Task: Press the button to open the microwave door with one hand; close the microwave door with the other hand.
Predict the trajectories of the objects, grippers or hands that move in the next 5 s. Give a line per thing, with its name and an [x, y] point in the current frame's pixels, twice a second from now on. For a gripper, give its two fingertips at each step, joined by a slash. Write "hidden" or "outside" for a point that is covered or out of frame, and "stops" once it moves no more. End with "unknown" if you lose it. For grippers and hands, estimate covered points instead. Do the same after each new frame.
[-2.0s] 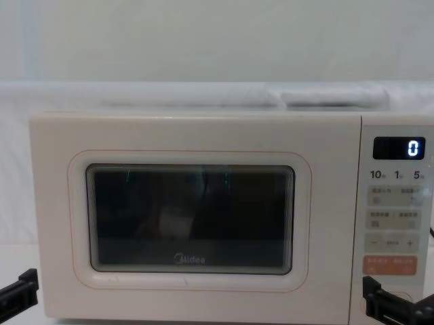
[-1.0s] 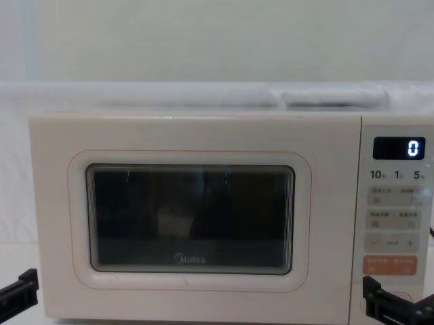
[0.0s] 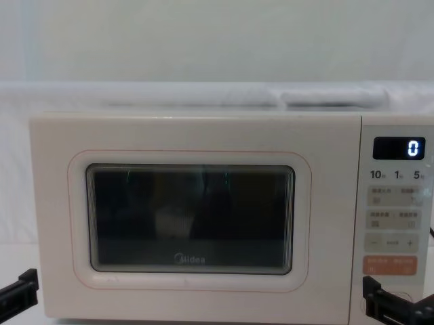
right gripper: [368, 285]/[433, 278] [382, 282]/[426, 276] [394, 280]/[419, 275] [399, 279]/[417, 276] [405, 279]/[415, 277] [406, 292]/[414, 291] [399, 306]/[408, 304] [394, 307]/[402, 305] [389, 305]/[397, 304] [385, 304]/[393, 302] [382, 302]/[390, 300]

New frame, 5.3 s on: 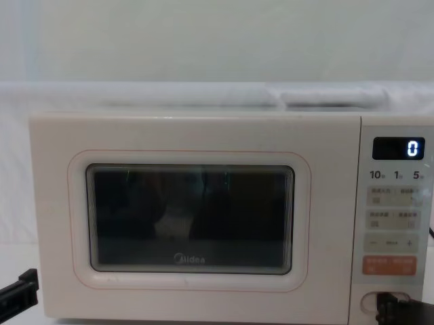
cream microwave door: [195, 218] [196, 224] [175, 229] [70, 232] [28, 234] stops
right gripper: [380, 301]/[388, 299] [380, 300]/[388, 299] [383, 300]/[390, 299] [397, 306]/[405, 305] outside outside outside outside outside outside [425, 314]/[433, 308]

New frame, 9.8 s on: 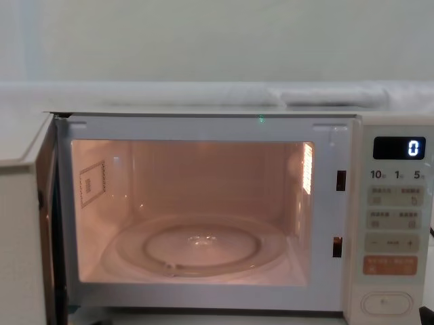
cream microwave door: [30, 234] [30, 234] [30, 234] [30, 234] [30, 234] [30, 234] [71, 235] [123, 235] [175, 232] [193, 228] [196, 226]
left gripper: outside outside outside outside outside outside outside [52, 159]/[62, 163] [104, 161]/[113, 165] [134, 164]/[143, 168] [148, 160]/[157, 163]

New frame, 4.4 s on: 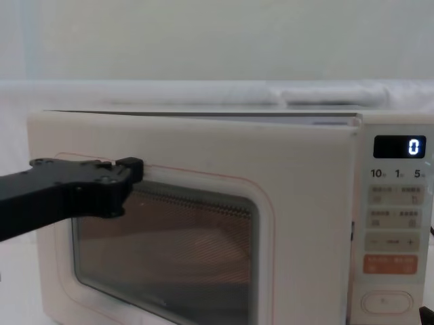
cream microwave door: [193, 228] [196, 226] [199, 224] [201, 222] [200, 221] [200, 220] [199, 220] [198, 219] [196, 219] stops
left gripper: [131, 165]/[140, 169] [145, 161]/[154, 164] [159, 157]/[168, 160] [171, 154]/[179, 157] [169, 157]/[178, 159] [169, 158]/[178, 160] [170, 158]/[179, 160] [170, 157]/[179, 159] [168, 158]/[176, 160] [165, 156]/[174, 158] [163, 154]/[172, 156]

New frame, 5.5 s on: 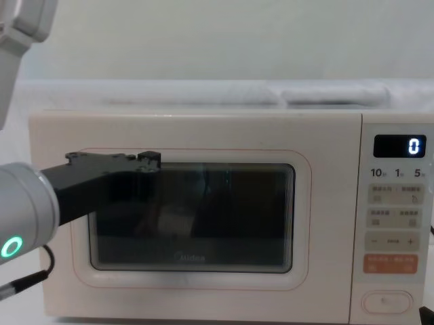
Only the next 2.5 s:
left gripper: [148, 158]/[157, 160] [104, 167]/[134, 173] [45, 219]/[104, 234] [8, 274]/[76, 284] [2, 283]/[72, 292] [3, 282]/[73, 291]

